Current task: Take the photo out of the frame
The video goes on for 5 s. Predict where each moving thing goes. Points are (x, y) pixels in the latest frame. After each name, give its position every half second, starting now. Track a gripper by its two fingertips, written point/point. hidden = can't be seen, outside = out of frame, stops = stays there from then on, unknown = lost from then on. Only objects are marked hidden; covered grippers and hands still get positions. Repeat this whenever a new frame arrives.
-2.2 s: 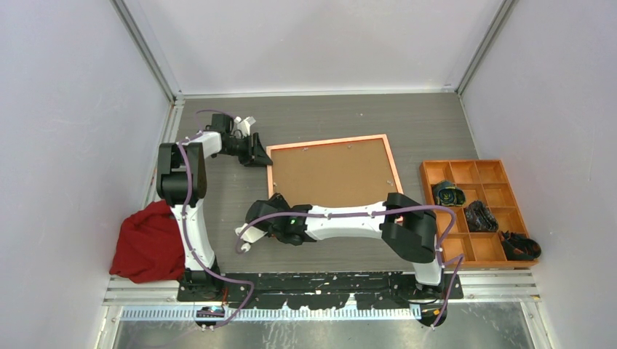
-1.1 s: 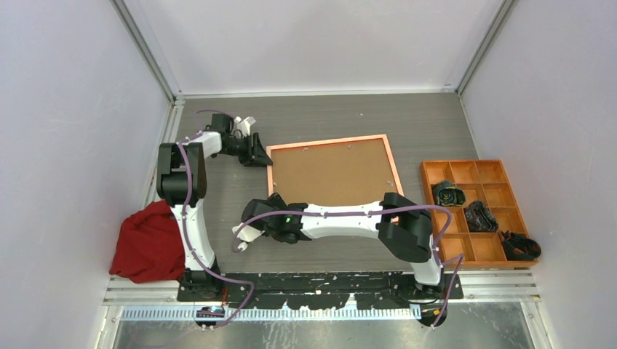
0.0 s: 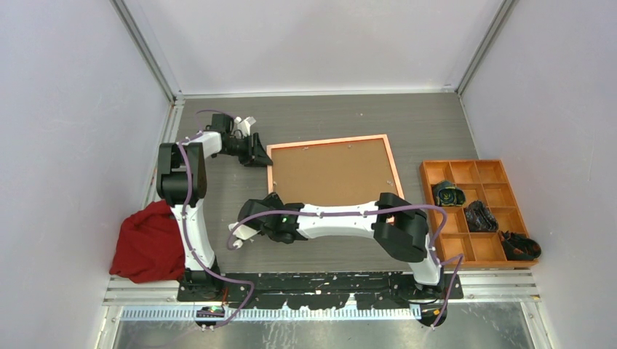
yellow and black screwdriver: hidden hidden hidden hidden (274, 193) (283, 181) (282, 189) (277, 191) hidden hidden hidden
robot's right gripper: (276, 201)/(272, 193) (276, 200)/(272, 192) (274, 198)/(271, 190) (274, 196)/(271, 187) (272, 191)/(271, 182) (282, 174)/(285, 165) (283, 188)/(282, 180) (278, 189)/(277, 180) (277, 192)/(275, 183) stops

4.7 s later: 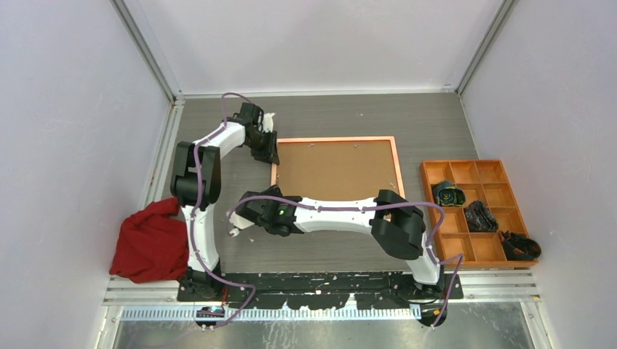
orange-red picture frame: (336, 181) (336, 181) (336, 181) (336, 181) (335, 179) (333, 177) (333, 177) (334, 179) (330, 179) (320, 174) (320, 173)
yellow and black screwdriver: hidden hidden hidden hidden hidden hidden hidden (309, 168) (327, 156) (311, 165) (295, 172)
robot's left gripper: (274, 163)/(278, 163) (274, 163)/(279, 163) (274, 163)/(279, 162) (275, 161)/(279, 161) (275, 158)/(279, 158) (275, 155)/(279, 155) (274, 155)/(278, 155) (274, 158)/(279, 158) (269, 165)/(273, 163) (254, 170)/(257, 168) (256, 169)/(259, 167)
robot's right gripper: (277, 194)/(273, 186) (277, 196)/(272, 188) (277, 201)/(271, 194) (277, 193)/(274, 185) (282, 187)/(280, 179) (283, 186)/(278, 179) (298, 169)/(299, 161) (306, 163)/(312, 155) (323, 162)/(332, 160) (301, 165)/(309, 164) (279, 181)/(287, 180)

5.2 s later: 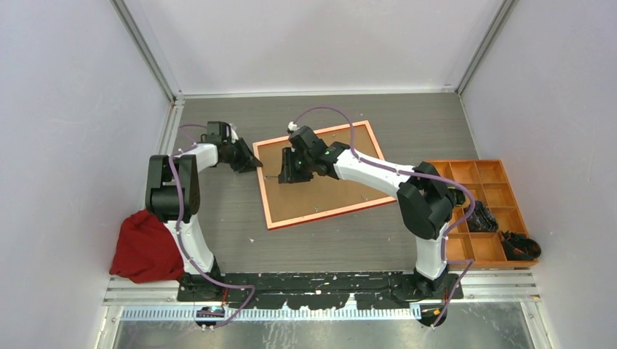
yellow and black screwdriver: (290, 175) (290, 183) (288, 198) (284, 199) (278, 197) (275, 193) (278, 178) (285, 171) (284, 173) (291, 180) (299, 170)
robot's right gripper: (281, 182)/(289, 182) (280, 191)/(288, 190) (284, 211)/(292, 208) (280, 214)/(288, 211) (277, 215)/(285, 212) (270, 214)/(279, 213) (271, 193)/(280, 193) (277, 182)/(285, 181) (278, 184)/(286, 182) (292, 194)/(299, 192) (294, 186)/(302, 184)

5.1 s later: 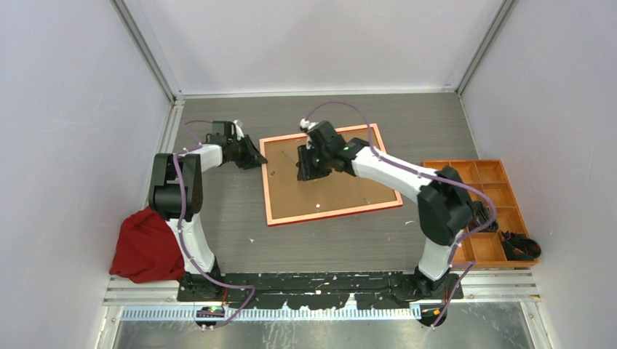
yellow and black screwdriver: (301, 167) hidden (407, 148) (411, 151) (410, 160) stops
robot's left gripper: (263, 164)/(266, 162) (259, 166)/(262, 163) (253, 167)/(257, 165) (250, 167)/(254, 164) (249, 161)/(254, 157) (243, 147)/(256, 141) (284, 185)/(298, 201) (294, 204)/(301, 221) (298, 210)/(302, 222) (300, 214)/(302, 218) (301, 213)/(302, 215)
robot's right gripper: (301, 177)/(309, 175) (384, 143)/(393, 144) (400, 165)/(408, 166) (406, 168)/(417, 169) (406, 171)/(422, 173) (391, 152)/(418, 148) (374, 167)/(396, 153) (383, 162)/(406, 149) (383, 162)/(405, 149) (383, 162)/(406, 149) (385, 173)/(404, 153)

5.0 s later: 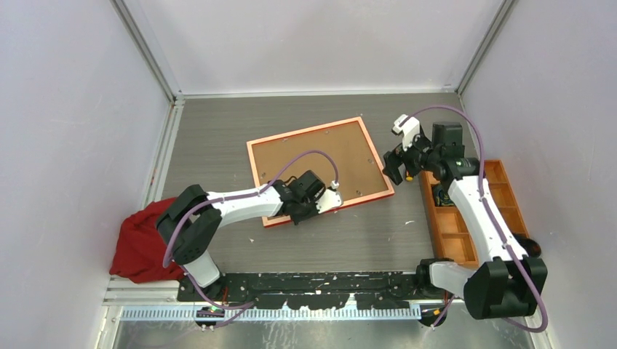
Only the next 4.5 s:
orange-red picture frame: (317, 170) (315, 167) (315, 166) (315, 166) (315, 166) (314, 167) (314, 168) (314, 166) (314, 160) (310, 148)
robot's left gripper: (302, 213)/(302, 215) (302, 207)/(303, 209) (303, 203)/(304, 206) (304, 204)/(304, 206) (304, 203)/(305, 205) (302, 204)/(303, 206) (299, 198)/(302, 204) (284, 171)/(293, 183) (226, 149)/(243, 156) (209, 154)/(228, 158)
robot's right gripper: (384, 171)/(404, 152) (381, 203)/(389, 174) (364, 211)/(366, 182) (354, 204)/(357, 177) (349, 199)/(349, 181) (346, 191)/(345, 184) (347, 192)/(346, 185) (349, 194)/(347, 187) (339, 183)/(339, 175) (330, 163)/(332, 155)

